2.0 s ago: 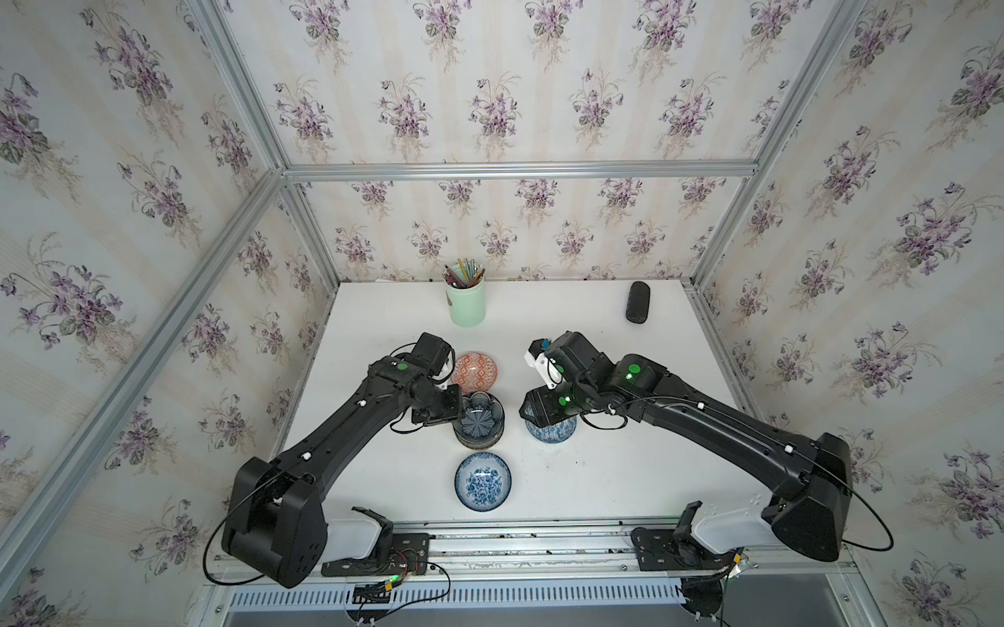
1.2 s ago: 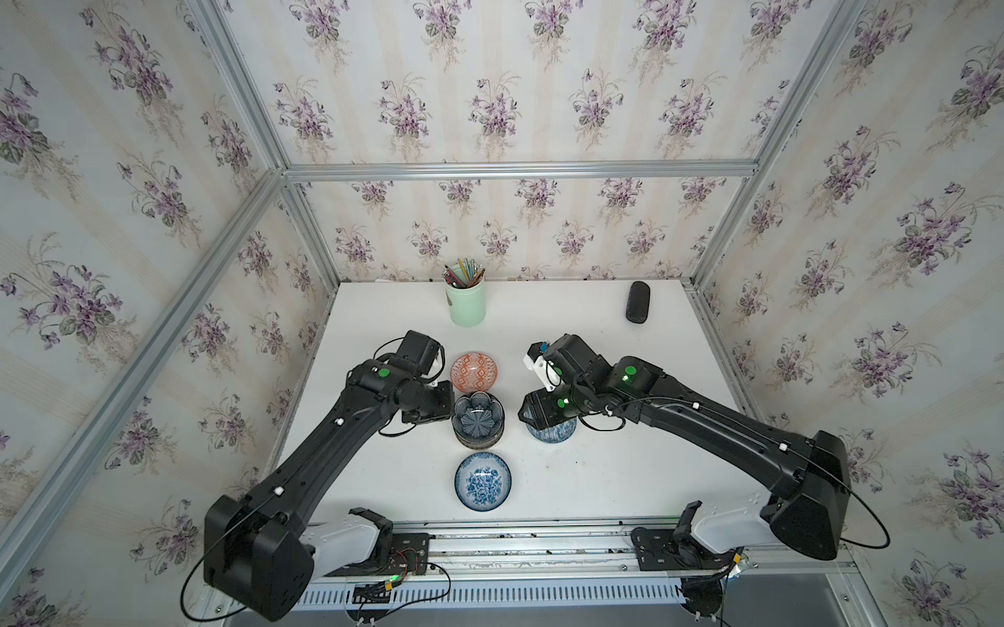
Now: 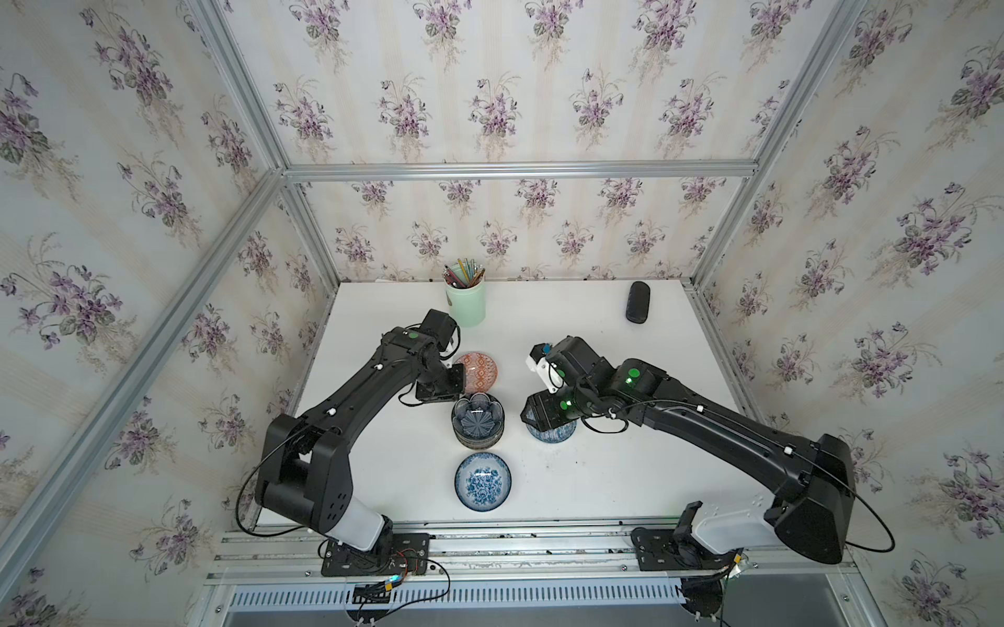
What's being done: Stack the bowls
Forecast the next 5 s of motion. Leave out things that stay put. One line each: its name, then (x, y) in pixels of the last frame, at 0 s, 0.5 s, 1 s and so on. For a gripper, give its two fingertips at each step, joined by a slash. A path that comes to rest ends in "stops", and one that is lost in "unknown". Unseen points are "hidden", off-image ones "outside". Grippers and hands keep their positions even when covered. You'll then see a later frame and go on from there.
blue and white floral bowl: (483, 481) (483, 481) (483, 481) (483, 481) (483, 481) (483, 481) (483, 481) (482, 480) (481, 468) (486, 448) (492, 430)
robot's left gripper: (457, 398)/(459, 398) (453, 402)/(456, 402) (452, 413)/(454, 412) (452, 413)/(454, 412) (450, 411)/(453, 410) (428, 441)/(448, 436) (440, 471)/(455, 466) (451, 482)/(461, 479) (455, 478)/(456, 477) (450, 461)/(452, 460) (469, 428)/(471, 428)
robot's right gripper: (523, 418)/(543, 410) (524, 418)/(545, 410) (524, 419)/(545, 411) (524, 419)/(544, 411) (523, 419)/(543, 411) (519, 449)/(536, 443) (510, 449)/(527, 442) (514, 441)/(532, 434) (516, 441)/(534, 434) (508, 429)/(526, 421) (511, 425)/(526, 418)

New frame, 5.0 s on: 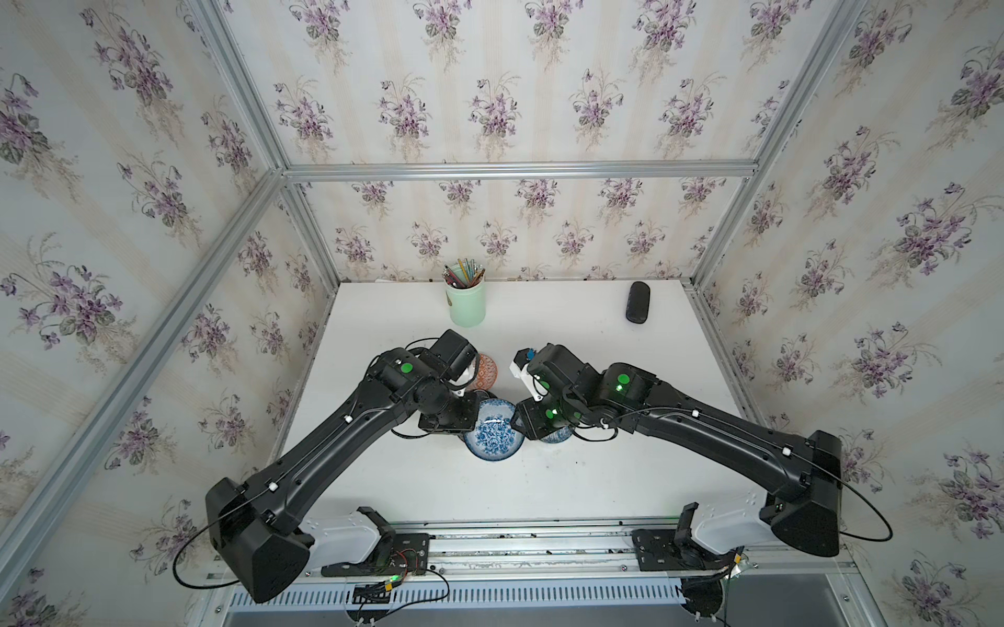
blue and white floral bowl: (493, 429) (494, 433) (495, 432) (515, 407) (546, 399) (547, 408) stops
robot's left gripper: (469, 428)/(471, 428) (470, 433)/(472, 433) (468, 433)/(475, 433) (436, 420)/(466, 421) (411, 430)/(442, 430) stops
robot's right gripper: (512, 425)/(526, 418) (514, 421)/(518, 419) (516, 420)/(518, 419) (538, 396)/(540, 396) (568, 397)/(570, 397) (570, 407)/(572, 407) stops

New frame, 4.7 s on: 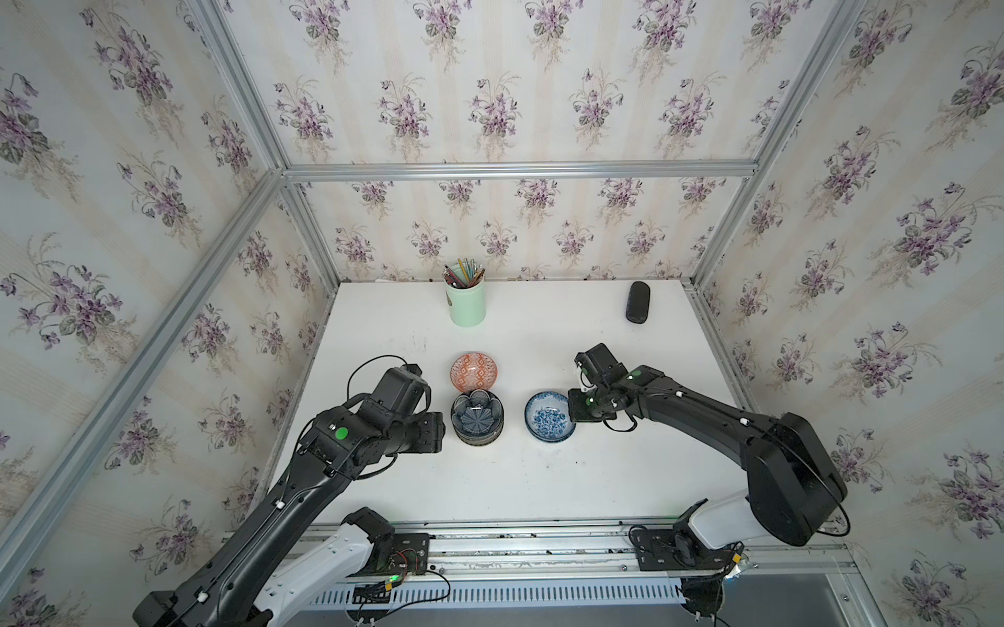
robot's left gripper: (413, 430)/(443, 430) (413, 430)/(443, 430) (414, 431)/(444, 431) (414, 431)/(444, 431) (414, 431)/(444, 431) (414, 431)/(444, 431) (414, 431)/(444, 431) (414, 431)/(444, 431) (414, 430)/(445, 429) (431, 377)/(459, 372) (442, 373)/(457, 368)
robot's right gripper: (570, 413)/(573, 413) (570, 413)/(572, 413) (567, 413)/(573, 413) (566, 413)/(574, 413) (567, 414)/(577, 414) (570, 405)/(579, 405) (573, 406)/(577, 406) (573, 408)/(576, 408) (567, 404)/(580, 404) (568, 397)/(587, 396) (569, 399)/(588, 398)

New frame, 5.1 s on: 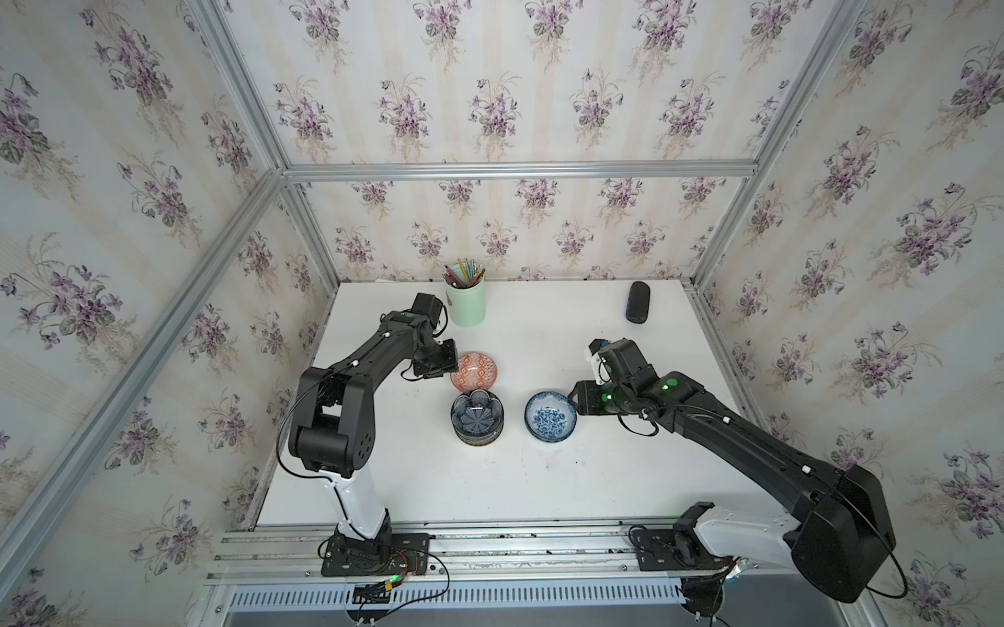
orange patterned bowl: (474, 371) (474, 371) (474, 367) (470, 355) (480, 384) (491, 425) (502, 436) (504, 437) (504, 436) (505, 433) (512, 416)
robot's left gripper: (444, 374)/(458, 370) (450, 380)/(457, 377) (453, 373)/(455, 373) (449, 354)/(451, 353) (454, 386)/(455, 385) (466, 426)/(468, 426) (475, 434)/(477, 435) (476, 434)/(478, 434) (477, 433)/(479, 433) (464, 429)/(494, 431) (438, 421)/(476, 424)
robot's right gripper: (569, 399)/(588, 399) (570, 401)/(588, 401) (569, 403)/(587, 403) (568, 400)/(586, 400) (562, 387)/(580, 386) (551, 392)/(568, 391) (526, 411)/(541, 407) (521, 424)/(531, 420) (524, 425)/(529, 423) (527, 421)/(529, 420) (531, 410)/(534, 409)

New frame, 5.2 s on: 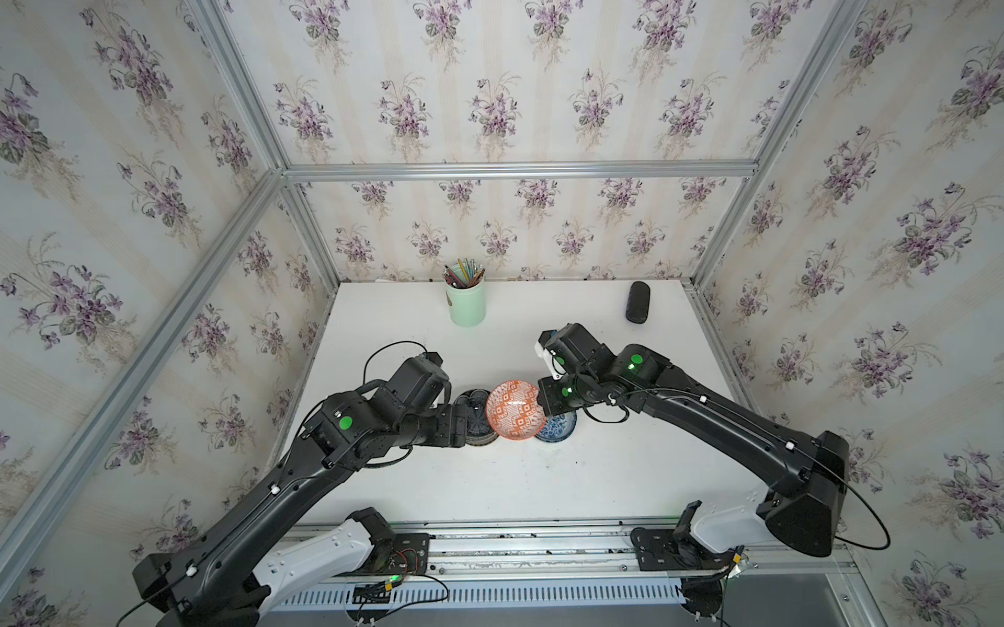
orange patterned bowl: (516, 409) (540, 390) (559, 384) (565, 387) (559, 398) (552, 406) stops
robot's right gripper: (539, 401)/(541, 401) (563, 384)/(565, 384) (581, 381)/(584, 381) (587, 386)/(589, 386) (580, 395)/(582, 395) (572, 403)/(574, 403) stops

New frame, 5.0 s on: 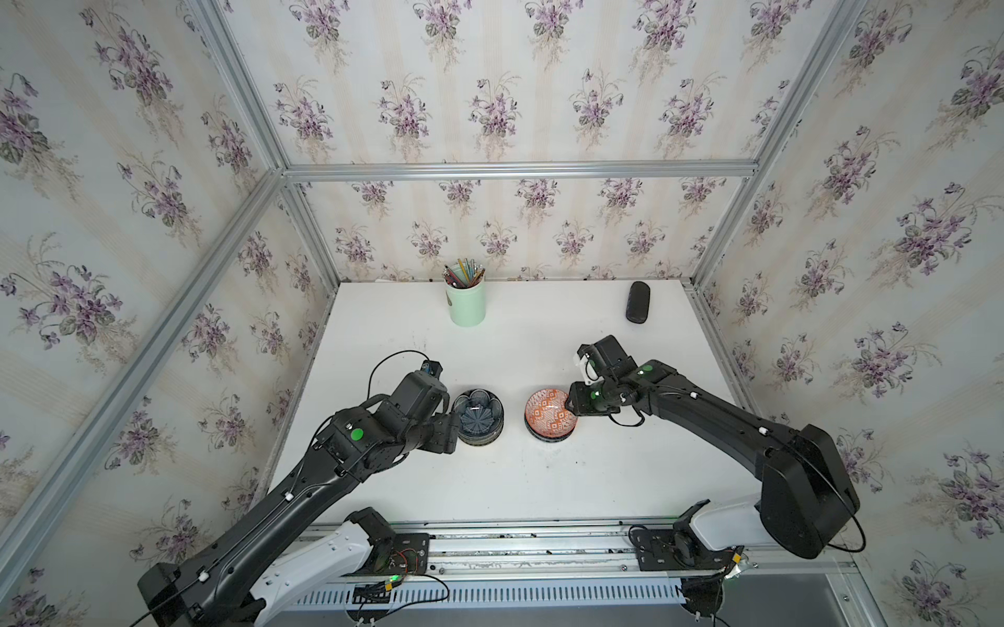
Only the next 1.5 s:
robot's left gripper: (421, 419)/(457, 426) (379, 403)/(423, 399) (357, 383)/(392, 375) (370, 367)/(409, 363)
robot's right gripper: (566, 406)/(579, 406) (605, 360)/(645, 367) (657, 374)/(696, 388) (651, 361)/(690, 370)

